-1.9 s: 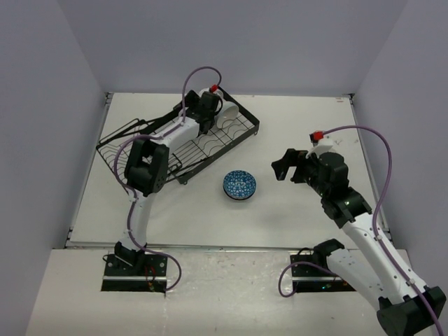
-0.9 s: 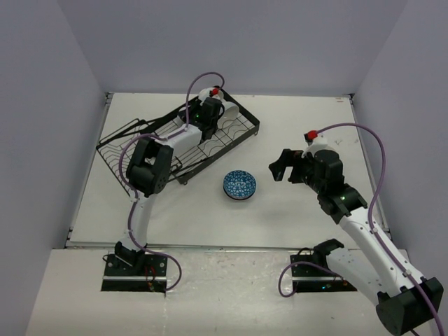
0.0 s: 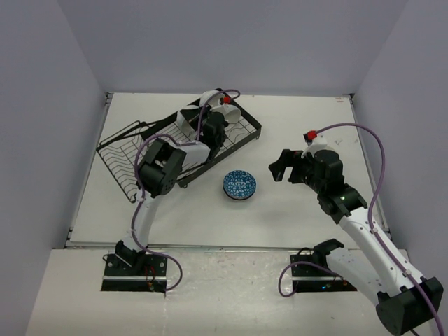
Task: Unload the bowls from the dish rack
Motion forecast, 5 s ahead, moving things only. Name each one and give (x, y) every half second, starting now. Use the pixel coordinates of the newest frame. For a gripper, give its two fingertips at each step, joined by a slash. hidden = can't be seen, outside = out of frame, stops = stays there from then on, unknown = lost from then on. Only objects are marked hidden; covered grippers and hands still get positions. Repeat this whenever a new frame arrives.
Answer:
white bowl: (188, 118) (186, 115) (209, 111) (228, 145) (236, 149) (279, 163) (277, 178) stops
robot's left gripper: (182, 110)/(182, 110) (179, 105)/(180, 106) (186, 86)/(187, 86) (214, 142)/(215, 142) (208, 138)/(226, 143) (164, 133)/(193, 136) (147, 156)/(176, 160) (127, 166)/(156, 164) (122, 166)/(150, 161) (125, 164)/(154, 161) (130, 164)/(158, 163)
robot's right gripper: (270, 166)/(293, 164) (270, 166)/(292, 164) (261, 160)/(280, 156) (241, 145)/(256, 143) (252, 146)/(252, 146) (299, 166)/(300, 166) (287, 182)/(291, 182) (277, 154)/(297, 156) (237, 122)/(247, 133) (225, 113)/(231, 126) (221, 107)/(225, 116)

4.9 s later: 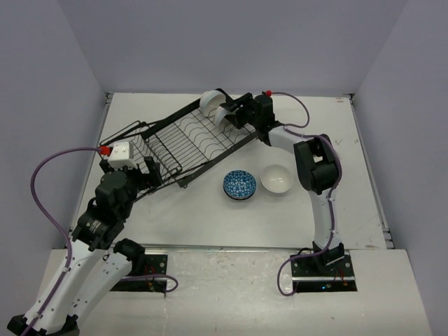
white bowl: (227, 118) (226, 116) (224, 115) (223, 115) (235, 110) (275, 147) (287, 173) (280, 176) stops
robot's right gripper: (221, 106)/(226, 116) (223, 110)/(223, 111) (224, 111)/(224, 111) (220, 107)/(220, 107) (234, 98)/(234, 98) (271, 142)/(272, 142) (271, 178)/(272, 178) (267, 181)/(267, 181) (263, 183)/(271, 179) (251, 158)/(275, 151) (219, 119)/(234, 129)

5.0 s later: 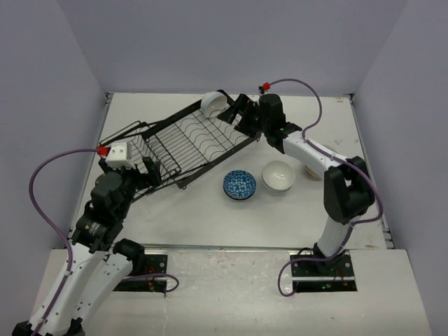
robot's left gripper: (130, 162)/(158, 161) (156, 138)/(183, 138) (195, 95)/(216, 107) (204, 94)/(217, 109) (205, 93)/(213, 103) (205, 95)/(208, 99) (206, 95)/(206, 96) (208, 97)/(209, 98) stops
robot's right gripper: (219, 117)/(234, 127) (244, 110)/(263, 119) (270, 156)/(291, 160) (265, 163)/(286, 166) (259, 163)/(279, 164) (256, 164)/(275, 164) (256, 165)/(274, 164) (255, 164)/(274, 163) (255, 165)/(273, 164) (255, 166)/(273, 166) (252, 168)/(270, 167)

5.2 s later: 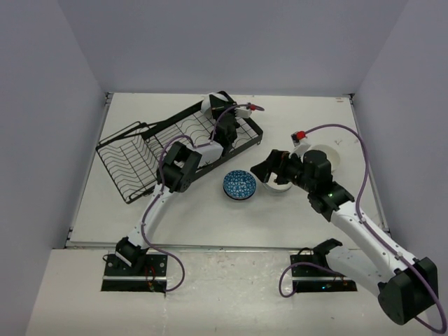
white bowl: (214, 106) (213, 99) (214, 95) (226, 82) (231, 141) (236, 152) (258, 158) (279, 165) (279, 169) (279, 172) (279, 174)
robot's left gripper: (211, 95)/(211, 96) (210, 88)/(210, 88) (206, 88)/(206, 89) (208, 71)/(209, 71) (217, 152)/(218, 152) (220, 150)/(221, 150) (170, 137)/(196, 135) (153, 167)/(178, 170) (143, 174)/(169, 178) stops
robot's right gripper: (252, 168)/(270, 168) (251, 169)/(269, 169) (252, 168)/(270, 167) (267, 150)/(287, 148) (244, 142)/(262, 140) (248, 151)/(250, 151) (280, 157)/(282, 157) (292, 170)/(294, 170) (290, 175)/(292, 175) (287, 177)/(293, 177) (290, 174)/(297, 175)

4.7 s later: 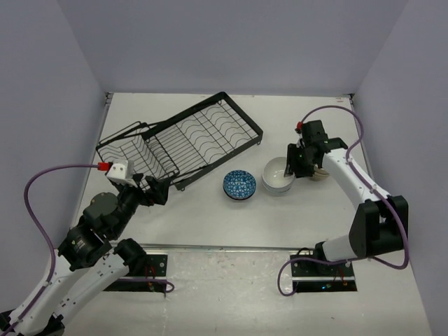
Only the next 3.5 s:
robot's left gripper: (144, 173)/(169, 177) (145, 173)/(171, 177) (144, 172)/(170, 177) (136, 168)/(163, 170) (123, 172)/(150, 167) (111, 174)/(139, 165) (117, 174)/(145, 167) (120, 176)/(147, 171)
robot's right gripper: (286, 175)/(295, 176) (295, 175)/(297, 175) (295, 177)/(296, 177) (291, 177)/(295, 177) (291, 167)/(314, 171) (335, 170)/(366, 176) (333, 177)/(363, 182) (325, 178)/(355, 181)

